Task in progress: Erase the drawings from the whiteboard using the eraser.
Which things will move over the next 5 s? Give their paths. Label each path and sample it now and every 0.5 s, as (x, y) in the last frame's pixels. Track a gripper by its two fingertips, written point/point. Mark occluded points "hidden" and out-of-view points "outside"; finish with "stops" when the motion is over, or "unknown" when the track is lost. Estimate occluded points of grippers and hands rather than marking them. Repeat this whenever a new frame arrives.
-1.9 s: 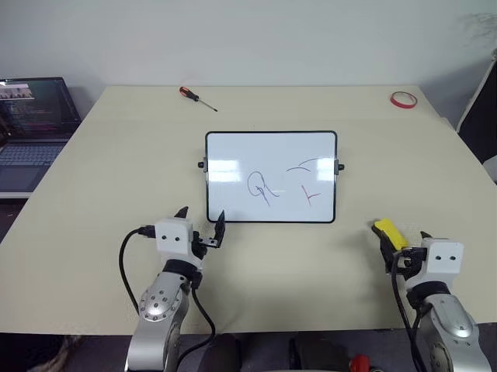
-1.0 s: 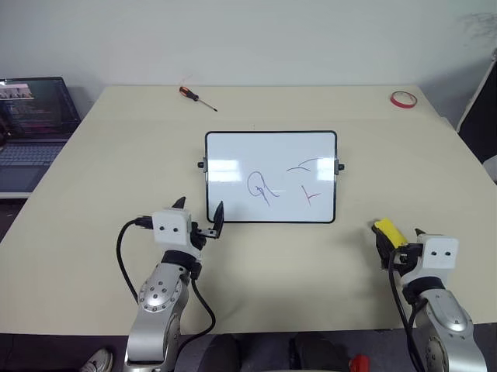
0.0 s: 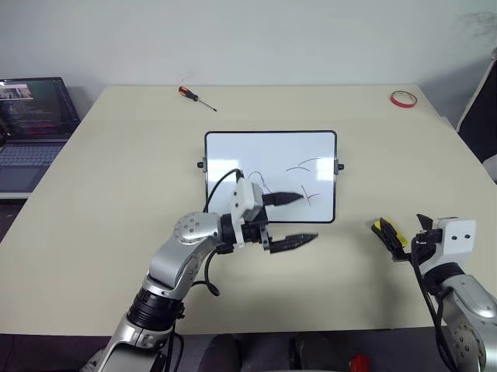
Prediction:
left gripper: (304, 197)/(318, 235) (312, 219)/(318, 261) (312, 217)/(318, 259) (312, 215)/(318, 257) (313, 214)/(318, 256) (311, 213)/(318, 255) (302, 212)/(312, 251) stops
right gripper: (381, 218)/(417, 214) (373, 229)/(405, 224) (370, 228)/(401, 223) (370, 228)/(397, 224) (373, 227)/(391, 225) (373, 225)/(391, 223) (377, 218)/(396, 217) (377, 220)/(396, 219) (374, 225)/(401, 222) (375, 226)/(399, 224) (376, 224)/(396, 224)

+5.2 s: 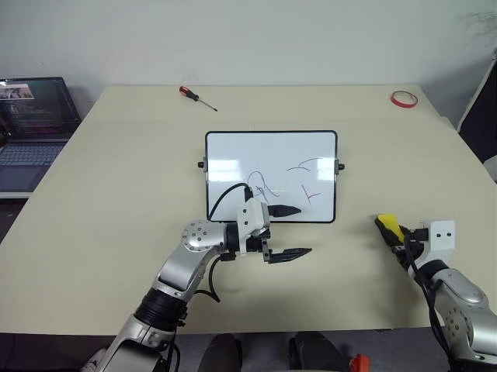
yellow whiteboard eraser: (391, 229) (376, 201) (356, 166) (343, 160) (330, 164) (324, 165) (322, 163) (318, 162) (305, 170) (303, 176) (297, 176)
left gripper: (301, 210)/(312, 249) (281, 202)/(298, 236) (256, 193)/(280, 219) (255, 191)/(279, 216) (257, 190)/(281, 215) (257, 190)/(281, 216) (256, 189)/(281, 215) (257, 187)/(282, 213) stops
right gripper: (376, 222)/(395, 223) (362, 195)/(381, 195) (343, 163)/(362, 160) (331, 157)/(350, 154) (319, 162)/(338, 158) (313, 164)/(331, 159) (311, 162)/(328, 157) (307, 162)/(325, 155) (296, 171)/(312, 163) (294, 177)/(309, 168) (289, 179)/(303, 168)

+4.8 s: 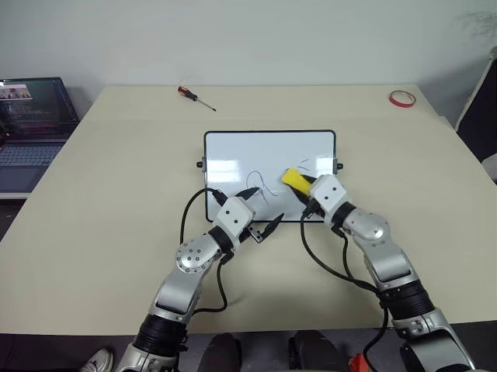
yellow whiteboard eraser: (297, 182) (297, 166) (322, 173) (326, 173) (312, 169) (317, 170) (337, 168) (335, 178) (337, 180) (339, 184) (340, 190)
left gripper: (259, 188)/(284, 212) (260, 187)/(285, 212) (262, 186)/(288, 212) (264, 186)/(290, 212) (264, 189)/(289, 214) (264, 190)/(289, 215) (269, 190)/(293, 216) (264, 188)/(289, 215) (243, 192)/(271, 217) (224, 201)/(254, 223) (219, 203)/(249, 225)
right gripper: (289, 185)/(303, 174) (290, 169)/(304, 159) (314, 176)/(329, 166) (318, 175)/(333, 166) (304, 171)/(319, 162) (309, 172)/(324, 162) (328, 170)/(344, 161) (324, 179)/(342, 170) (324, 181)/(343, 172) (326, 184)/(346, 177) (328, 190)/(346, 183)

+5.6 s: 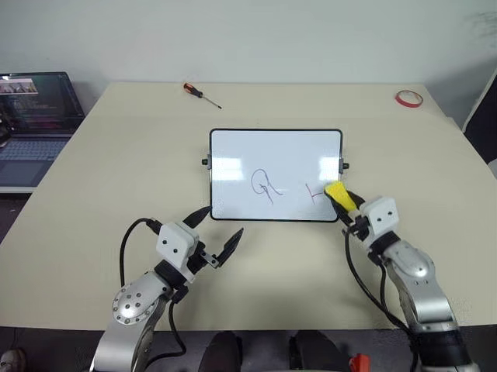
yellow whiteboard eraser: (340, 197) (318, 183) (316, 191) (331, 211) (327, 191) (332, 208) (339, 201) (349, 220) (337, 198) (299, 168) (268, 186)
left gripper: (212, 206)/(244, 227) (213, 204)/(245, 224) (214, 205)/(246, 225) (217, 203)/(248, 224) (219, 202)/(250, 224) (218, 206)/(249, 226) (219, 203)/(251, 225) (212, 204)/(243, 225) (208, 205)/(241, 224) (196, 207)/(229, 224) (192, 207)/(226, 223)
right gripper: (329, 198)/(347, 190) (309, 186)/(324, 176) (308, 194)/(323, 183) (324, 214)/(338, 204) (318, 193)/(334, 183) (324, 210)/(339, 200) (329, 202)/(346, 194) (337, 222)/(356, 214) (325, 199)/(344, 190) (288, 171)/(304, 161) (260, 190)/(272, 178)

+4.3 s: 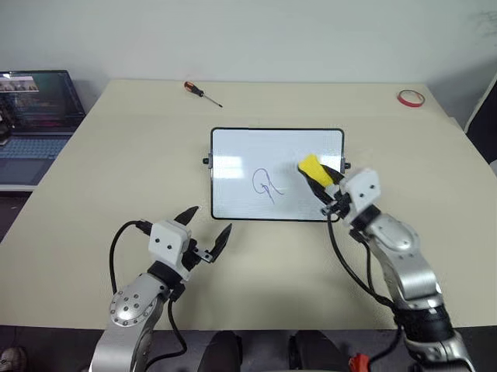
yellow whiteboard eraser: (315, 171) (280, 165) (256, 209) (259, 191) (262, 173) (257, 186) (262, 199) (267, 212) (283, 187) (301, 173) (343, 188)
left gripper: (199, 206)/(232, 223) (192, 208)/(225, 225) (192, 205)/(226, 221) (194, 205)/(228, 221) (197, 205)/(230, 222) (200, 205)/(232, 223) (201, 204)/(234, 223) (203, 203)/(235, 222) (203, 204)/(236, 223) (210, 193)/(242, 213) (261, 192)/(282, 223)
right gripper: (304, 174)/(322, 164) (271, 167)/(285, 157) (248, 215)/(257, 202) (251, 196)/(262, 184) (254, 177)/(267, 167) (251, 191)/(262, 179) (256, 205)/(266, 192) (261, 218)/(271, 204) (276, 191)/(288, 179) (292, 175)/(308, 167) (332, 188)/(350, 182)

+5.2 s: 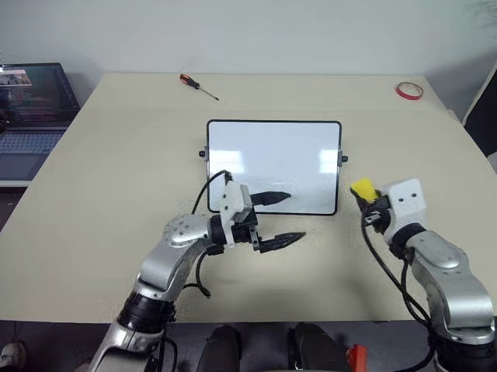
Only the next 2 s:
yellow whiteboard eraser: (367, 195) (378, 206) (379, 217) stops
left gripper: (291, 195)/(306, 233) (299, 201)/(308, 239) (303, 201)/(309, 239) (302, 199)/(309, 237) (202, 188)/(233, 204)
right gripper: (355, 194)/(374, 189) (366, 204)/(385, 201) (368, 214)/(386, 211) (365, 215)/(392, 212) (378, 213)/(416, 215)

